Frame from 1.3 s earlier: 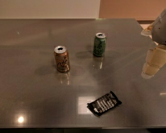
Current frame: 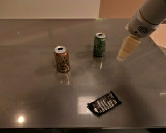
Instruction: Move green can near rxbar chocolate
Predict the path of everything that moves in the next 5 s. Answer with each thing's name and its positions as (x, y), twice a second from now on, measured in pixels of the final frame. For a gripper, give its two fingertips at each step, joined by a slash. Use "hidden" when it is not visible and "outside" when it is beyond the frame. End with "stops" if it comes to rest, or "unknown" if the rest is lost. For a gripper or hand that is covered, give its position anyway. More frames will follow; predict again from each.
green soda can: (100, 45) (100, 45) (100, 45) (100, 45) (100, 45) (100, 44) (101, 44) (103, 43) (109, 45) (112, 54) (111, 64)
robot gripper: (120, 59)/(126, 28) (111, 53)/(122, 27) (105, 49)/(117, 26) (100, 47)/(112, 26) (98, 48)/(110, 28) (98, 45)/(105, 34) (99, 43)/(104, 35) (102, 43)/(107, 35) (108, 46)/(113, 36) (111, 55)/(116, 43) (110, 65)/(115, 51)

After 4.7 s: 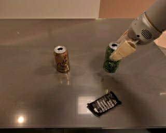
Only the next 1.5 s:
green soda can: (113, 57) (110, 67) (108, 72) (108, 75)
robot gripper: (113, 58)/(117, 45) (109, 68)/(114, 54) (108, 74)/(112, 59) (107, 77)/(111, 62)

